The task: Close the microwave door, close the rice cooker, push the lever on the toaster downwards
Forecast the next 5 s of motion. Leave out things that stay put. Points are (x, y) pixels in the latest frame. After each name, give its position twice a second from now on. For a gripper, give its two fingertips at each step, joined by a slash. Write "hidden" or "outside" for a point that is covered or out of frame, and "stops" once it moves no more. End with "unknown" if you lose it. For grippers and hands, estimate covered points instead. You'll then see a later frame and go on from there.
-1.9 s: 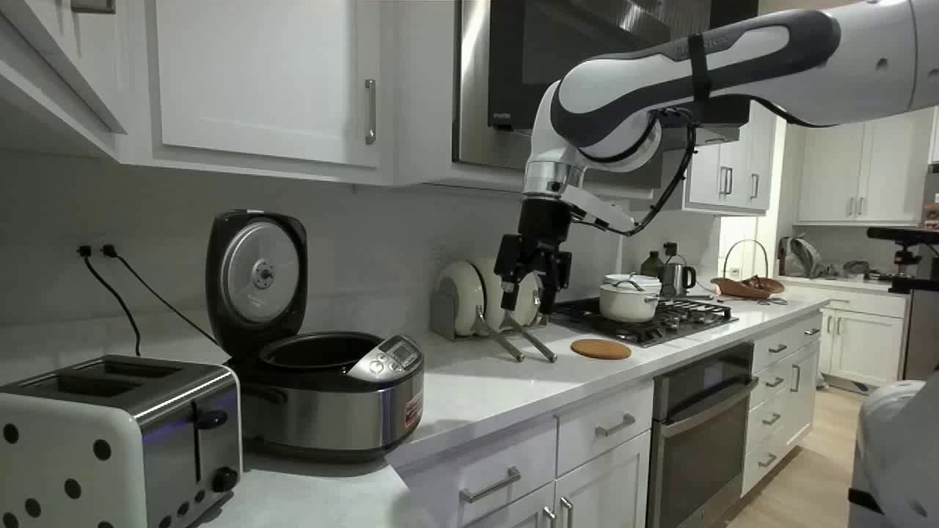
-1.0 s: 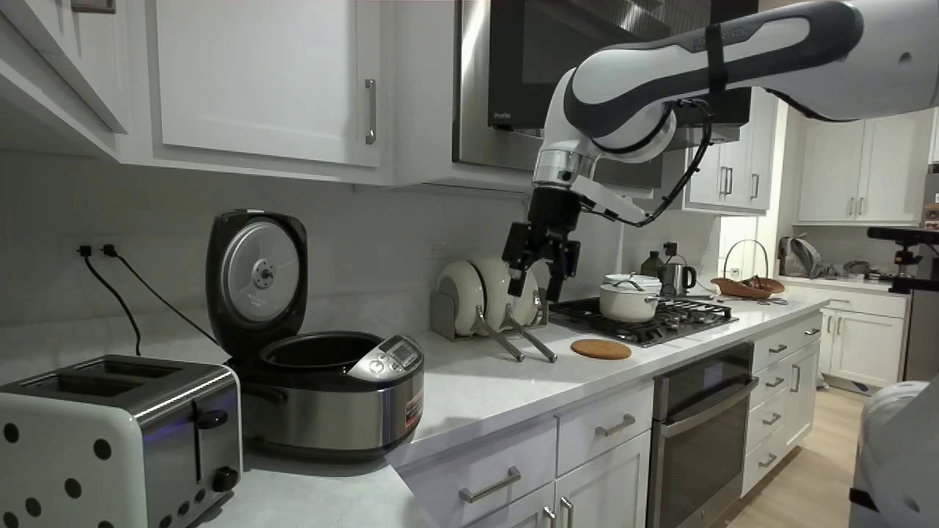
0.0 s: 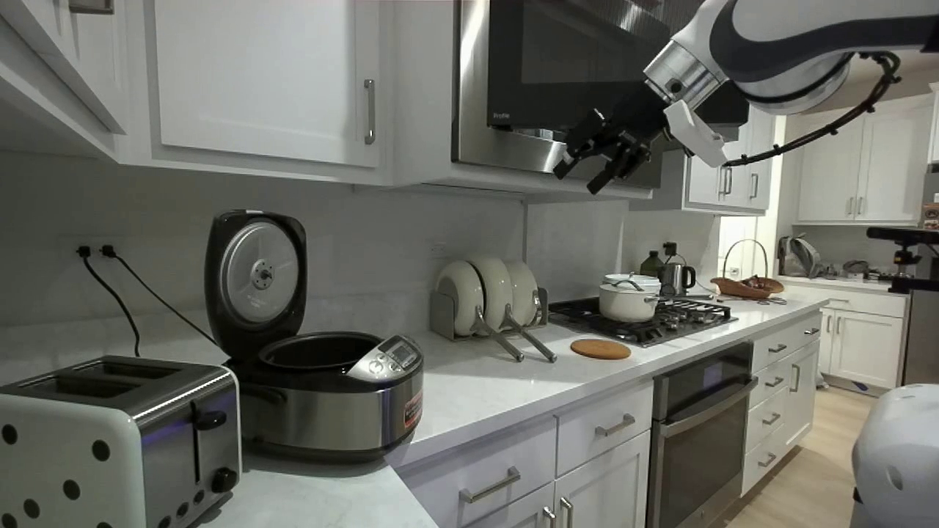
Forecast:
black glass microwave door: (616, 48) (616, 48) (616, 48) (616, 48) (616, 48) (616, 50) (611, 55) (605, 59) (596, 64) (588, 68) (582, 71)
gripper: (588, 189)/(558, 175) (590, 144)/(573, 136) (602, 114)/(601, 114) (611, 110)/(610, 110) (620, 109)/(620, 109) (631, 108)/(630, 108) (626, 113)/(626, 113) (620, 117)/(620, 117) (621, 114)/(620, 114) (592, 121)/(592, 121) (585, 120)/(585, 120)

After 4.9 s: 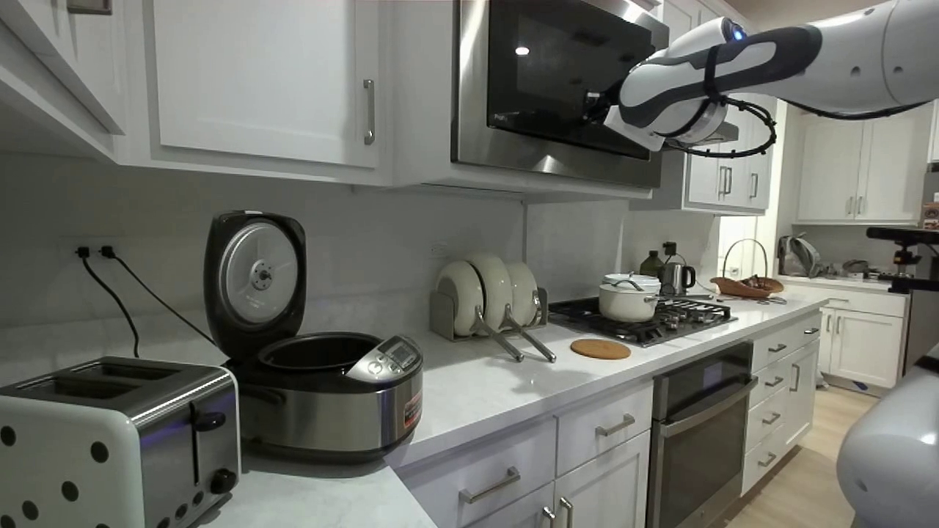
gripper: (583, 120)/(583, 120) (589, 122)/(588, 122) (589, 125)/(589, 125) (589, 125)/(588, 125) (586, 126)/(586, 125) (583, 126)/(583, 126) (580, 127)/(580, 127) (579, 128)/(578, 128) (573, 144)/(557, 136) (596, 150)/(566, 137) (608, 166)/(578, 157)

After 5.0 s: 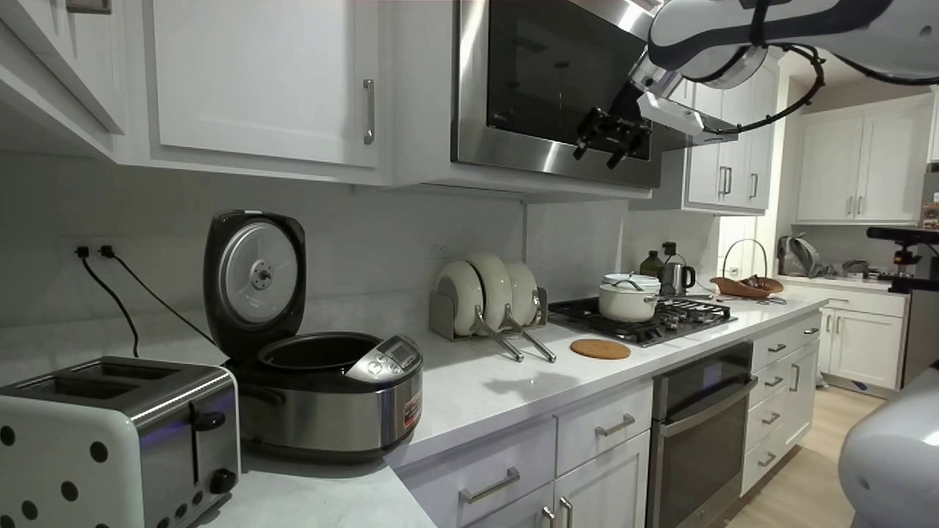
gripper: (608, 166)/(578, 157) (595, 169)/(568, 162) (564, 176)/(543, 166) (532, 181)/(519, 168) (497, 176)/(489, 160) (445, 167)/(431, 148) (395, 167)/(372, 148) (354, 158)/(326, 138) (319, 161)/(286, 142) (298, 155)/(263, 137) (275, 159)/(237, 146)

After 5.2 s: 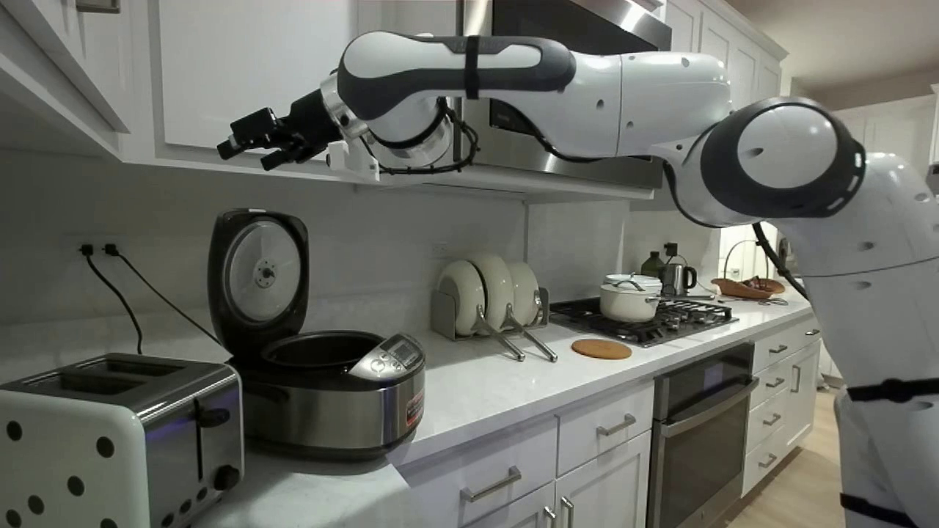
black rice cooker lid: (258, 280) (258, 280) (258, 280) (258, 280) (258, 280) (258, 280) (261, 280) (270, 280) (282, 285) (297, 301) (307, 317)
gripper: (264, 164)/(225, 153) (257, 175)/(214, 167) (256, 176)/(214, 167) (265, 182)/(221, 177) (265, 191)/(244, 190) (242, 202)/(242, 202) (237, 204)/(237, 204) (254, 205)/(253, 205) (279, 215)/(279, 215) (307, 251)/(307, 251) (329, 281)/(329, 281)

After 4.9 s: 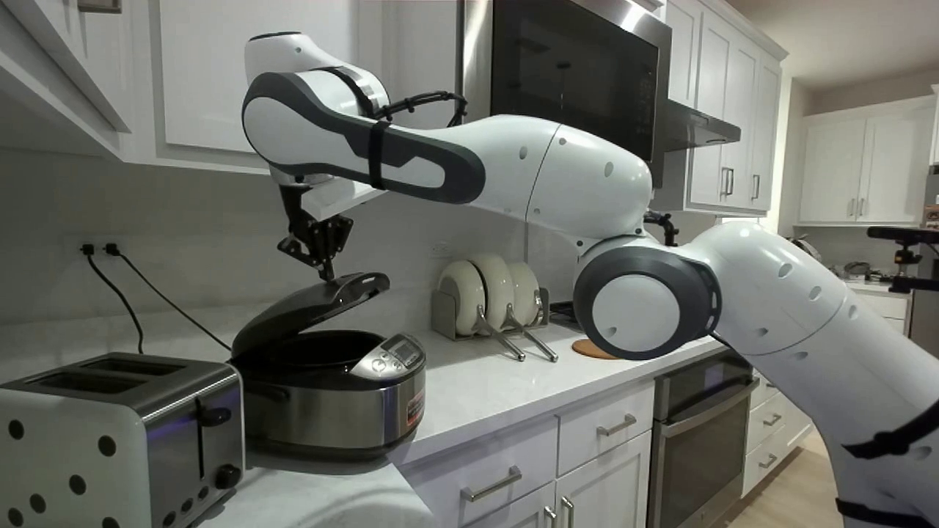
black rice cooker lid: (307, 315) (311, 327) (313, 336) (314, 341) stops
gripper: (326, 278)/(326, 278) (343, 303)/(342, 303) (349, 316)/(348, 316) (351, 326)/(351, 326) (352, 329)/(351, 329) (352, 330)/(351, 330) (352, 331)/(352, 331) (351, 332)/(350, 332) (357, 342)/(346, 348) (368, 347)/(334, 364) (366, 334)/(327, 354)

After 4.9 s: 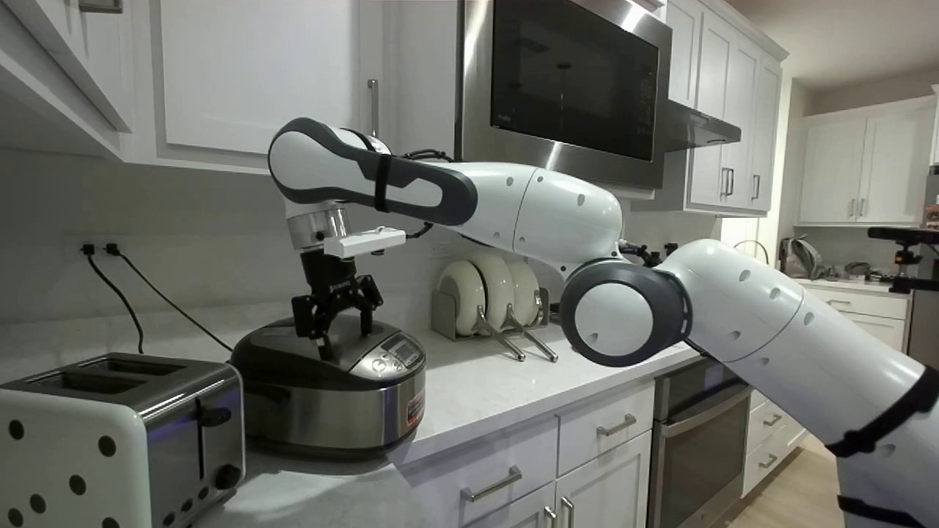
gripper: (368, 339)/(329, 359) (367, 315)/(327, 332) (372, 277)/(333, 289) (376, 264)/(338, 274) (374, 268)/(336, 279) (353, 273)/(312, 281) (322, 270)/(276, 272) (292, 250)/(243, 248) (291, 249)/(241, 247) (289, 251)/(239, 250) (277, 242)/(226, 237)

